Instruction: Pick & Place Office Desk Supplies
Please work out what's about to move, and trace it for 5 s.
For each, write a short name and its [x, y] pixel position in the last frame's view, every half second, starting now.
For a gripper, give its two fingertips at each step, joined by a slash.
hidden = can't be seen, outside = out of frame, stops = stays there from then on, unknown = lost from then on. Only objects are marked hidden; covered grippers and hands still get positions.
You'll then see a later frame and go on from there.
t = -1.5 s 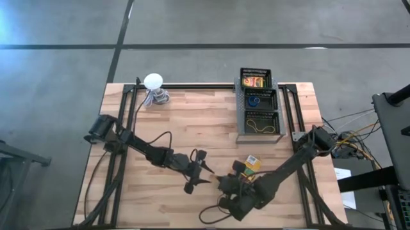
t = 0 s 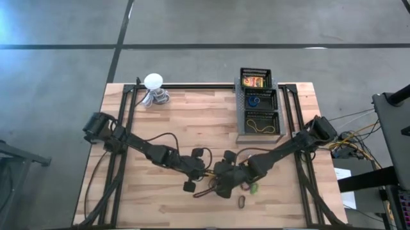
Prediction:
yellow crayon box: [209, 174] [211, 158] [214, 142] [230, 109] [252, 73] [253, 72] [250, 74] [250, 76] [251, 77] [251, 79] [252, 80]
robot's left gripper: [208, 173]/[208, 175] [207, 172]/[206, 176] [197, 153]/[198, 158] stops
robot's right gripper: [213, 179]/[215, 170] [214, 178]/[214, 177] [214, 167]/[214, 166] [234, 100]/[235, 99] [254, 73]/[254, 73] [255, 75]/[256, 75] [251, 76]/[252, 76] [249, 77]/[252, 77] [258, 73]/[264, 72] [249, 85]/[254, 81] [234, 146]/[237, 139]

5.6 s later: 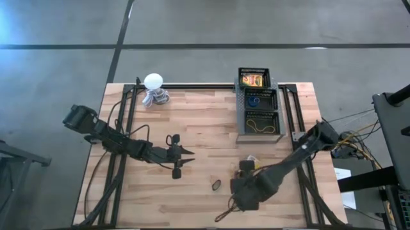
purple hair tie: hidden hidden hidden hidden hidden hidden [208, 172] hidden [207, 172] [213, 153] hidden
robot's right gripper: [241, 187]/[240, 179] [238, 186]/[238, 179] [239, 184]/[240, 179] [239, 186]/[239, 184] [233, 192]/[233, 191] [217, 177]/[217, 176] [212, 175]/[214, 168] [208, 180]/[208, 173] [208, 177]/[208, 177] [210, 165]/[210, 163] [243, 109]/[243, 108]

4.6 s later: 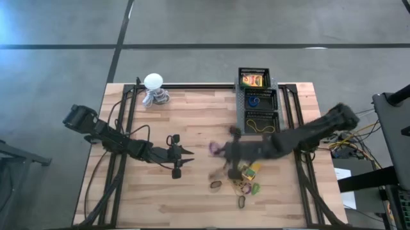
yellow crayon box: [250, 167] [250, 167] [250, 167] [250, 167] [250, 167] [250, 167] [250, 167] [250, 167] [249, 166] [248, 167] [234, 171]
purple hair tie: [214, 148] hidden hidden hidden [256, 103] stops
robot's right gripper: [214, 153]/[215, 152] [247, 105]/[247, 104] [253, 102]/[254, 102] [253, 102]/[256, 99] [240, 114]/[243, 108] [238, 182]/[239, 176] [253, 185]/[254, 174] [251, 180]/[251, 170] [249, 177]/[250, 169] [250, 173]/[250, 171] [234, 177]/[234, 177]

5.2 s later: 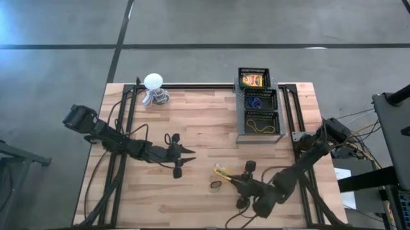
yellow crayon box: [225, 174] [223, 180] [222, 180] [220, 176] [215, 170] [209, 166] [209, 166] [213, 159] [234, 113] [257, 70] [252, 74]
robot's left gripper: [195, 153]/[196, 158] [202, 169]/[201, 174] [211, 170]/[208, 182] [211, 172]/[210, 178] [207, 169]/[207, 171] [204, 166]/[204, 167] [204, 165]/[204, 167] [203, 162]/[203, 168] [196, 150]/[198, 158] stops
robot's right gripper: [227, 178]/[227, 177] [228, 181]/[228, 180] [227, 182]/[227, 181] [225, 179]/[225, 178] [226, 171]/[227, 166] [219, 172]/[222, 162] [213, 171]/[214, 165] [217, 169]/[218, 168] [242, 109]/[243, 108] [262, 69]/[262, 69] [254, 73]/[254, 73]

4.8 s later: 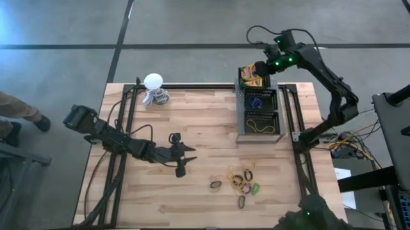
black hair tie: [248, 175] [248, 175] [248, 175] [248, 175] [248, 175] [248, 175] [248, 175] [248, 175] [247, 173] [236, 156] hidden
robot's right gripper: [254, 73]/[255, 73] [253, 75]/[254, 75] [256, 74]/[260, 73] [258, 70]/[262, 68] [245, 127]/[247, 123] [250, 177]/[252, 172] [252, 174]/[256, 170] [250, 176]/[252, 173] [252, 173]/[253, 173] [235, 156]/[235, 156] [241, 111]/[241, 111]

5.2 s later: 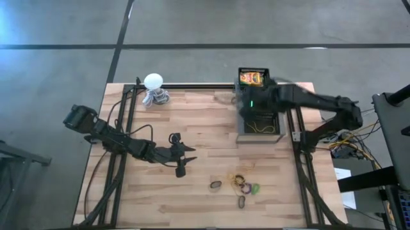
tan rubber band: [249, 167] [249, 167] [249, 167] [249, 167] [249, 167] [249, 167] hidden hidden hidden [248, 132] [250, 117]
robot's right gripper: [250, 99]/[250, 99] [262, 94]/[262, 94] [267, 96]/[271, 94] [256, 109]/[259, 106] [245, 177]/[247, 172] [254, 172]/[255, 167] [252, 171]/[252, 167] [254, 175]/[254, 175] [253, 173]/[253, 173] [250, 123]/[250, 123] [263, 122]/[263, 122]

